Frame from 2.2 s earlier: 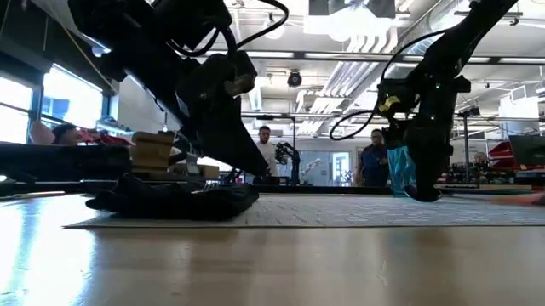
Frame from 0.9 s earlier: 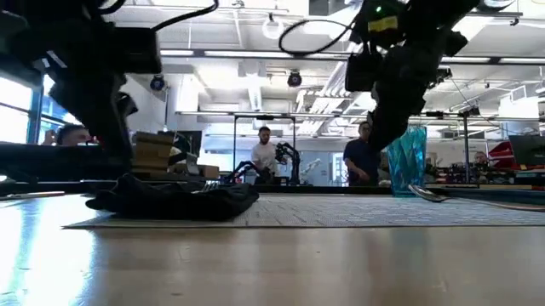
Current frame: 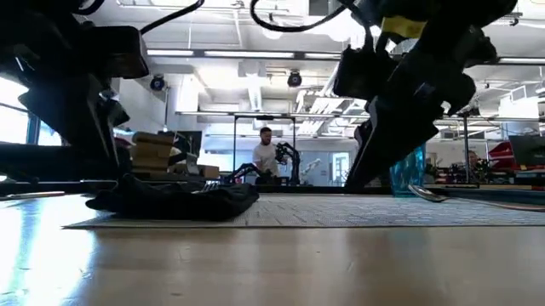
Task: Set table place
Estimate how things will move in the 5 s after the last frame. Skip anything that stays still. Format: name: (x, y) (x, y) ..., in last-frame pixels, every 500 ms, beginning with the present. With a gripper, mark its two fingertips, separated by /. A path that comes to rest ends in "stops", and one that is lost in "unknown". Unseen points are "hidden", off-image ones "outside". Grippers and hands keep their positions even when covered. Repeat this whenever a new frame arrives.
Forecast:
grey woven placemat: (328, 211) (328, 211) (328, 211) (328, 211) (329, 211) (318, 212) (299, 215) (291, 216) stops
black cloth napkin: (173, 201) (173, 201) (177, 201) (185, 201) (190, 201) (170, 202) (124, 201) (102, 200) stops
metal fork: (199, 189) (199, 189) (199, 189) (199, 189) (199, 189) (191, 189) (166, 188) (152, 187) stops
left gripper: (106, 178)/(119, 175) (87, 195)/(107, 193) (107, 208)/(124, 204) (107, 214)/(120, 211) (93, 215)/(109, 215) (60, 217)/(83, 219) (16, 217)/(29, 217) outside outside outside outside
right gripper: (352, 191)/(346, 188) (356, 199)/(349, 195) (355, 198)/(349, 195) (355, 198)/(348, 194) (396, 208)/(384, 204) (411, 212)/(400, 208) (390, 203)/(382, 199) (380, 198)/(373, 194) stops

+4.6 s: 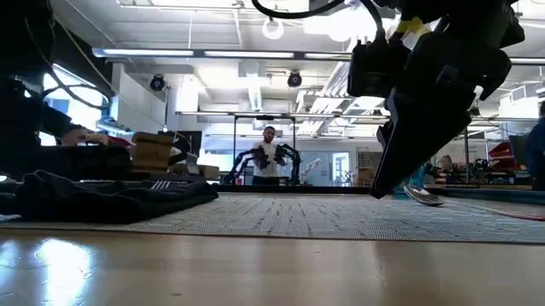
right gripper: (378, 198)/(371, 194) (380, 199)/(373, 195) (380, 199)/(373, 195) (375, 194)/(369, 190) (371, 190)/(364, 185) (368, 187)/(362, 183) stops

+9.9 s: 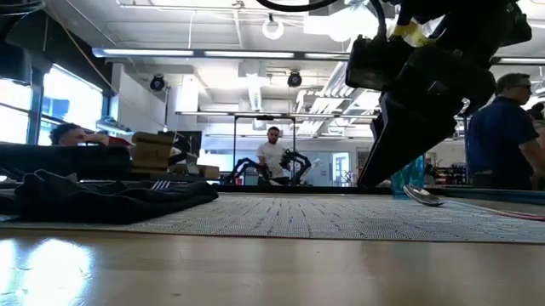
right gripper: (363, 190)/(357, 184) (361, 188)/(355, 182) (359, 186)/(352, 181) (357, 185)/(351, 179) (357, 185)/(350, 179) (357, 184)/(350, 179) (357, 184)/(350, 179) (357, 184)/(350, 179) (356, 183)/(349, 178) stops

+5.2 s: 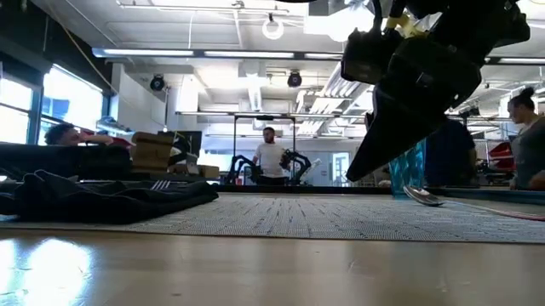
right gripper: (353, 181)/(347, 176) (352, 181)/(346, 176) (350, 181)/(344, 176) (348, 178)/(342, 173) (348, 178)/(341, 173) (348, 178)/(341, 173) (348, 178)/(341, 172) (343, 173)/(337, 166) (328, 160)/(322, 148) (321, 155)/(312, 140) (318, 155)/(309, 141)

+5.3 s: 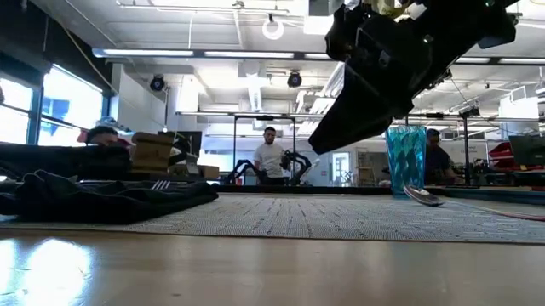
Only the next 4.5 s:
right gripper: (318, 155)/(308, 141) (318, 155)/(310, 142) (228, 74)/(219, 54) (101, 81)/(93, 65) (16, 149)/(13, 133) (0, 180)/(0, 163) (38, 157)/(37, 142) (102, 118)/(97, 103) (166, 80)/(158, 64) (192, 98)/(186, 90)

